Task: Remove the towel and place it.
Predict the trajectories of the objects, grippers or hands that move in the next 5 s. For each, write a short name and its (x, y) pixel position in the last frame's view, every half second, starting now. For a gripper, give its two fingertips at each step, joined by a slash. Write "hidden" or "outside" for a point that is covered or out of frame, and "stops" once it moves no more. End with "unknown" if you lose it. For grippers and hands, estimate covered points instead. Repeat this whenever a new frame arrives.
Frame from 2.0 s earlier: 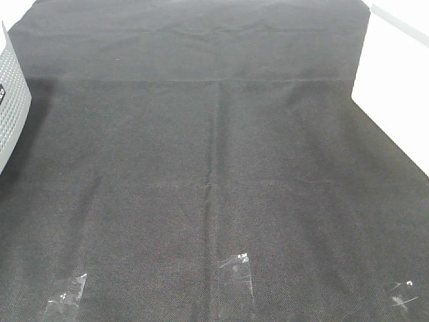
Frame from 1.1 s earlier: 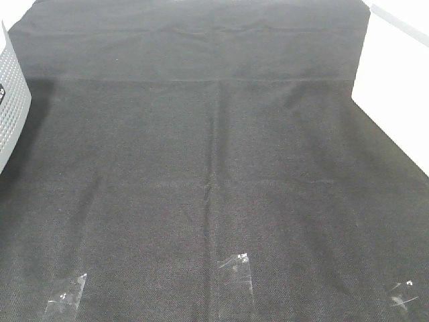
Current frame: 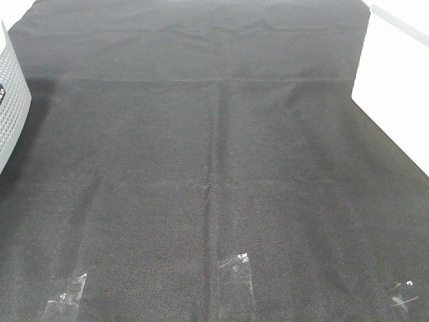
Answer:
blue towel: hidden hidden hidden hidden (40, 49) (62, 60) (72, 64) (81, 68) (84, 68) (88, 68) (97, 62)
right gripper: outside outside outside outside outside outside outside (266, 118)/(281, 85) (190, 131)/(209, 98) (121, 141)/(144, 109) (152, 110)/(168, 87)

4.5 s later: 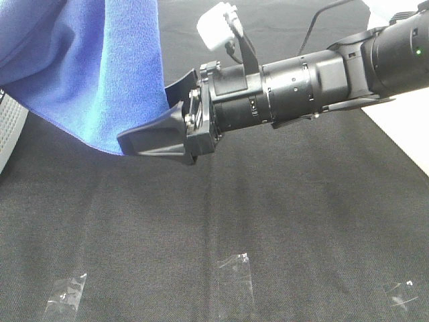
blue towel: (87, 68) (96, 62) (105, 55) (114, 54) (142, 69) (196, 71) (182, 57) (188, 57) (198, 53) (199, 47) (204, 48)
right gripper: (119, 143)/(142, 111) (150, 112)/(166, 88) (182, 81)/(190, 66) (206, 56)/(209, 48) outside outside outside outside outside outside outside

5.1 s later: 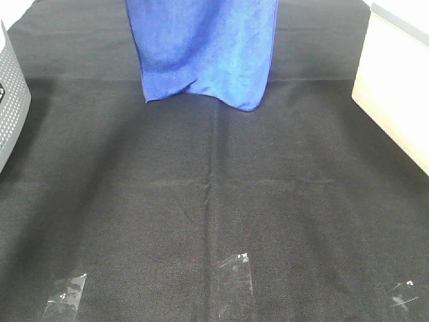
blue towel: (204, 48) (211, 48) (212, 48) (211, 51) (211, 56) (206, 59) (203, 66) (204, 81) (207, 98) (213, 136) (212, 183)
right gripper: outside outside outside outside outside outside outside outside (362, 94)/(359, 87) (373, 149)/(370, 142) (378, 218)/(375, 211)

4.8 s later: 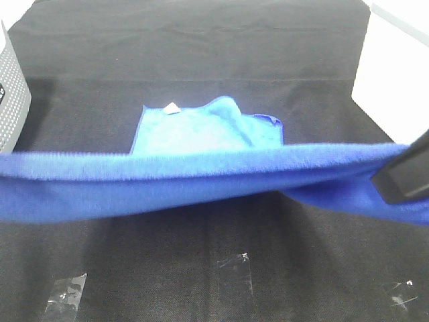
blue towel: (214, 171) (207, 200) (201, 226) (204, 229) (204, 229) (207, 230) (212, 232) stops
right gripper: (380, 191)/(376, 184) (376, 258)/(372, 251) (373, 315)/(369, 309) outside outside outside outside outside outside outside outside

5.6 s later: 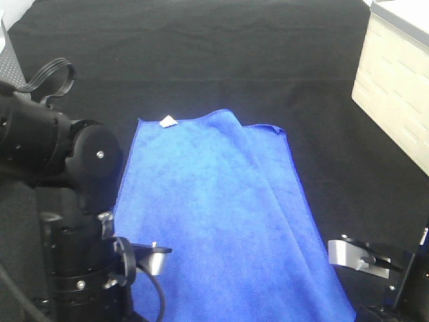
left gripper: outside outside outside outside (68, 146)/(112, 149) (71, 123)/(111, 120) (100, 123)/(134, 115) (123, 127)/(150, 119) (126, 128)/(154, 120) (134, 128)/(161, 122) (149, 129)/(176, 125)
right gripper: outside outside outside (393, 289)/(334, 284) (375, 130)/(339, 118) (350, 117)/(318, 108) (325, 114)/(298, 106) (320, 130)/(293, 122) (316, 138)/(290, 129) (303, 140)/(277, 131) (287, 140)/(259, 134)

